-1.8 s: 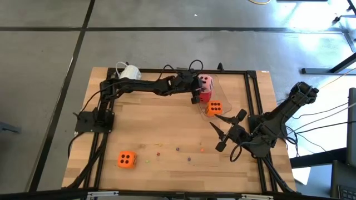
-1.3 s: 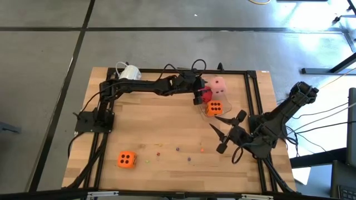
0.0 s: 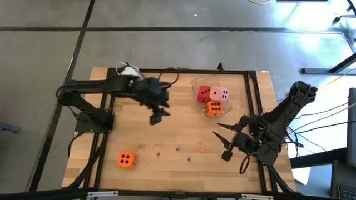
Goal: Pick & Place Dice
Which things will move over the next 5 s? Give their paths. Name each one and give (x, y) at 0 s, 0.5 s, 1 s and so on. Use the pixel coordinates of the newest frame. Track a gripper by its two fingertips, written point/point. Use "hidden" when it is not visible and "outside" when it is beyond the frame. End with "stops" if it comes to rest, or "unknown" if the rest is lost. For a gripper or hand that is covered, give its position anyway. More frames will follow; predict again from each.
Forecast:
large orange die: (127, 159) (127, 159) (127, 159) (127, 159) (127, 159) (127, 159) (127, 161) (126, 163) (126, 164) (126, 165) (126, 167)
robot's left gripper: (169, 108)/(170, 115) (146, 142)/(147, 149) (130, 161)/(130, 166) (127, 148)/(127, 153) (122, 143)/(123, 147) (125, 145)/(125, 153) (129, 143)/(128, 151) (129, 150)/(127, 157) (128, 153)/(126, 159) (128, 156)/(126, 163) (128, 158)/(127, 165)
robot's right gripper: (213, 131)/(217, 124) (210, 144)/(212, 136) (203, 161)/(204, 153) (202, 164)/(202, 156) (200, 161)/(200, 153) (199, 159)/(199, 150) stops

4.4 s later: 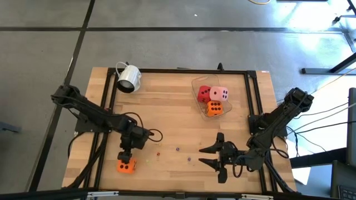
large orange die: (126, 165) (126, 167) (126, 169) (132, 172) (155, 152) (183, 115) (197, 98) (210, 104) stops
robot's left gripper: (128, 156)/(126, 163) (128, 157)/(126, 164) (129, 161)/(128, 164) (135, 164)/(135, 166) (156, 152)/(155, 154) (177, 112)/(177, 114) (189, 96)/(189, 97) (204, 101)/(205, 103) (206, 101)/(206, 102) stops
robot's right gripper: (199, 159)/(199, 151) (199, 159)/(199, 151) (199, 159)/(199, 151) (199, 158)/(199, 150) (212, 151)/(213, 143) (212, 152)/(213, 143) (212, 148)/(215, 139) (212, 144)/(216, 136) (212, 144)/(216, 136) stops

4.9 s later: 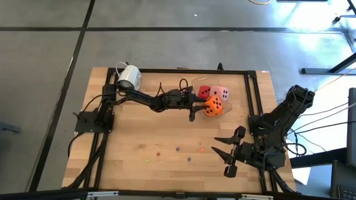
robot's left gripper: (206, 101)/(207, 105) (206, 100)/(207, 105) (205, 101)/(205, 105) (205, 98)/(205, 104) (204, 97)/(205, 104) (202, 93)/(203, 100) (202, 93)/(203, 100) (203, 93)/(203, 102) (199, 94)/(199, 104) (183, 120)/(180, 129) (179, 147)/(177, 158)
robot's right gripper: (212, 147)/(214, 138) (212, 147)/(214, 138) (212, 146)/(215, 138) (212, 146)/(215, 138) (212, 146)/(215, 138) (212, 146)/(215, 138) (212, 146)/(214, 138) (212, 146)/(214, 138) (212, 146)/(214, 137) (210, 151)/(212, 142) (209, 160)/(209, 151)

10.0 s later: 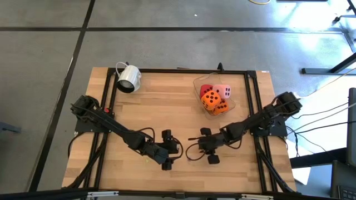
tiny orange die: (201, 151) (200, 152) (200, 153) (201, 153) (201, 154) hidden hidden hidden hidden hidden (226, 102)
robot's right gripper: (200, 152)/(199, 150) (199, 151)/(199, 149) (201, 155)/(198, 148) (201, 154)/(199, 149) (199, 155)/(197, 150) (200, 153)/(199, 151) (199, 154)/(199, 152) (196, 146)/(196, 144) (210, 117)/(211, 115) (225, 104)/(226, 102) (226, 102)/(227, 100)

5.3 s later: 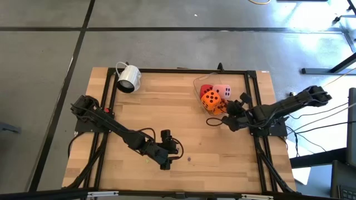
robot's right gripper: (225, 103)/(227, 101) (222, 106)/(224, 101) (217, 105)/(221, 100) (217, 106)/(221, 101) (216, 105)/(221, 102) (216, 106)/(221, 102) (215, 111)/(218, 105) (213, 112)/(216, 105) (208, 136)/(207, 128) (199, 143)/(197, 135) (193, 161)/(190, 153)

